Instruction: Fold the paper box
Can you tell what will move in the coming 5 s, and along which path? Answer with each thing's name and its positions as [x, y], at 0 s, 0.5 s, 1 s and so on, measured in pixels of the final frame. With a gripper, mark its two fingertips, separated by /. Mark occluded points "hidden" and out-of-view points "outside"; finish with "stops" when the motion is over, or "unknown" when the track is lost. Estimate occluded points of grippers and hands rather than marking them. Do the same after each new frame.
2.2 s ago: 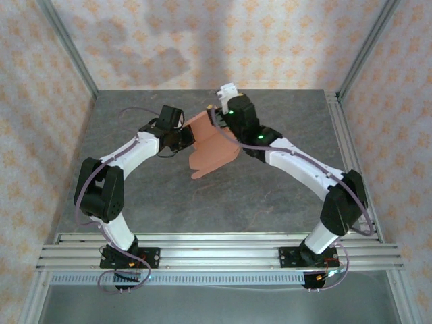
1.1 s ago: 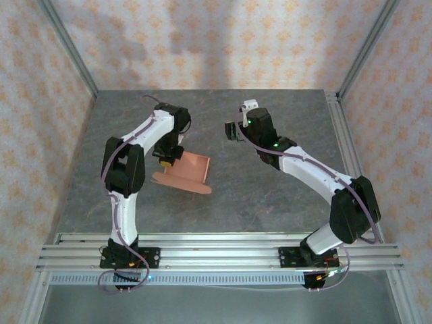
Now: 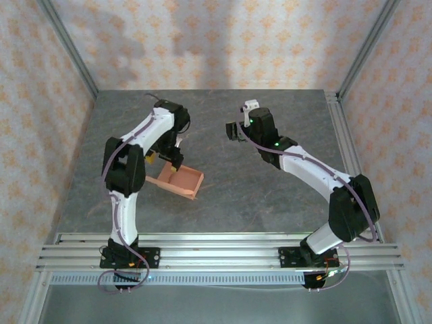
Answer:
salmon paper box: [178, 181] [178, 181] [178, 181] [180, 176] [203, 157] [212, 150] [212, 147] [209, 144] [220, 135] [231, 141] [233, 140]
robot's left gripper: [153, 163]/[171, 171] [140, 142]/[165, 143] [134, 134]/[161, 135] [130, 136]/[158, 138] [143, 136]/[169, 138] [152, 134]/[176, 137] [163, 143]/[184, 148] [164, 143]/[185, 149] [164, 145]/[186, 147] [172, 151]/[194, 147] [176, 144]/[198, 140]
robot's right gripper: [230, 124]/[249, 120] [219, 137]/[236, 131] [193, 158]/[207, 150] [182, 171]/[195, 161] [218, 153]/[234, 151] [232, 150]/[248, 148] [221, 132]/[232, 129] [221, 140]/[226, 138] [240, 143]/[244, 141] [248, 149]/[253, 149] [246, 144]/[255, 144]

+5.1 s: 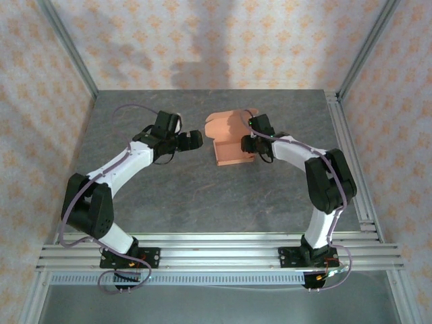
salmon paper box: [233, 139] [233, 138] [234, 135] [232, 123] [223, 122] [218, 126] [216, 126] [215, 127] [219, 133] [227, 144] [234, 154]
robot's left gripper: [177, 144]/[198, 140] [174, 152]/[195, 147] [168, 156]/[189, 150] [179, 156]/[195, 146] [218, 137]/[226, 133] [220, 139]/[225, 136] [219, 139]/[225, 136] [216, 138]/[222, 135] [213, 138]/[219, 135] [183, 149]/[192, 144] [177, 145]/[187, 141]
robot's right gripper: [246, 144]/[254, 144] [250, 145]/[254, 145] [252, 145]/[252, 145] [249, 126]/[249, 126] [235, 122]/[236, 122] [231, 126]/[231, 126] [231, 127]/[232, 127] [227, 126]/[227, 126] [235, 129]/[235, 129] [248, 141]/[248, 141] [254, 159]/[255, 159]

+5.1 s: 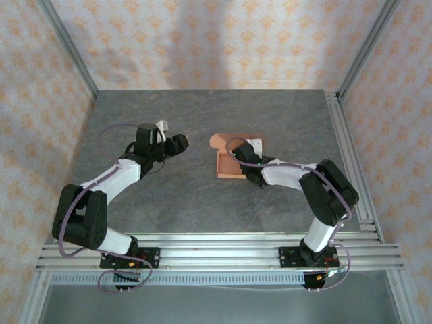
robot's left gripper: [177, 146]/[187, 141] [178, 148]/[189, 143] [199, 133]/[211, 138] [212, 122]/[219, 132] [215, 129]/[217, 135] [218, 129]/[219, 133] [218, 134]/[219, 135] [218, 135]/[218, 135] [218, 138]/[218, 138] stops
robot's right gripper: [253, 161]/[257, 161] [249, 152]/[262, 153] [256, 143]/[273, 141] [255, 146]/[272, 138] [256, 147]/[273, 139] [256, 147]/[273, 140] [257, 147]/[274, 140] [260, 146]/[276, 138] [258, 139]/[270, 130] [262, 136]/[270, 127] [262, 139]/[264, 136]

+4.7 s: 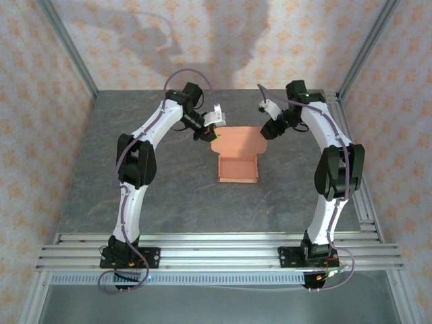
salmon paper box: [238, 154] [238, 154] [238, 155] [238, 154] [238, 152] [237, 146] [239, 141] [240, 141] [241, 143] [242, 145] [244, 147]
robot's left gripper: [218, 139]/[218, 139] [218, 139]/[218, 139] [217, 139]/[217, 139] [217, 139]/[217, 139] [218, 139]/[218, 139] [217, 127]/[217, 127] [222, 122]/[222, 123] [223, 125]/[223, 125] [225, 128]/[226, 128] [226, 134]/[226, 134] [227, 140]/[228, 140]
robot's right gripper: [261, 135]/[266, 129] [262, 140]/[264, 138] [262, 142]/[263, 140] [261, 143]/[262, 142] [262, 142]/[262, 142] [259, 133]/[259, 133] [259, 132]/[259, 132] [259, 131]/[259, 131] [261, 135]/[261, 135] [261, 140]/[262, 140] [262, 143]/[262, 143]

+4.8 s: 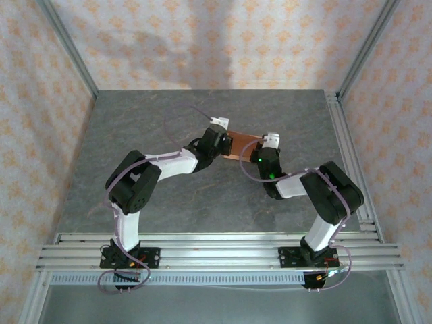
salmon paper box: [243, 147] [245, 148] [246, 148] [246, 148] [245, 148] [244, 148] [244, 148] [241, 147] [239, 147] [235, 146] [233, 145]
robot's left gripper: [227, 137]/[227, 137] [227, 140]/[227, 140] [227, 140]/[227, 140] [227, 141]/[227, 142] [219, 145]/[229, 148] [206, 146]/[228, 152] [201, 134]/[221, 131] [213, 146]/[226, 144] [215, 144]/[227, 142] [217, 143]/[226, 141] [214, 143]/[220, 141]
robot's right gripper: [262, 142]/[262, 142] [254, 142]/[266, 143] [266, 137]/[283, 140] [274, 119]/[287, 128] [263, 134]/[276, 143] [263, 139]/[275, 147] [260, 147]/[270, 152] [252, 145]/[261, 147] [248, 147]/[257, 149] stops

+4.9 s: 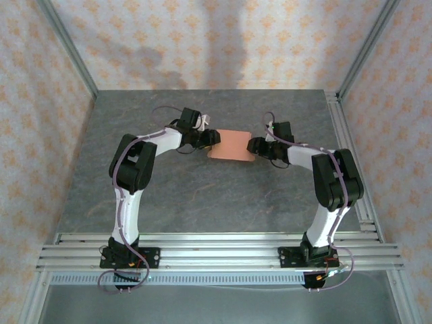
salmon paper box: [232, 145] [234, 145] [234, 146] [232, 145] [230, 143] [230, 142] [230, 142] [234, 134] [241, 126] [241, 127] [240, 135]
robot's left gripper: [213, 143]/[220, 141] [216, 143]/[219, 142] [215, 142]/[217, 142] [213, 142]/[215, 141] [211, 141]/[213, 140] [211, 141]/[213, 140] [207, 144]/[212, 141] [194, 125]/[209, 125] [201, 126]/[220, 142] [206, 126]/[221, 147] [210, 127]/[221, 148]
robot's right gripper: [249, 147]/[258, 150] [249, 146]/[258, 150] [251, 143]/[260, 147] [247, 135]/[258, 144] [244, 137]/[252, 147] [243, 136]/[247, 142] [243, 136]/[246, 141] [248, 128]/[251, 133] [256, 121]/[259, 127] [258, 120]/[260, 126] [257, 130]/[257, 137]

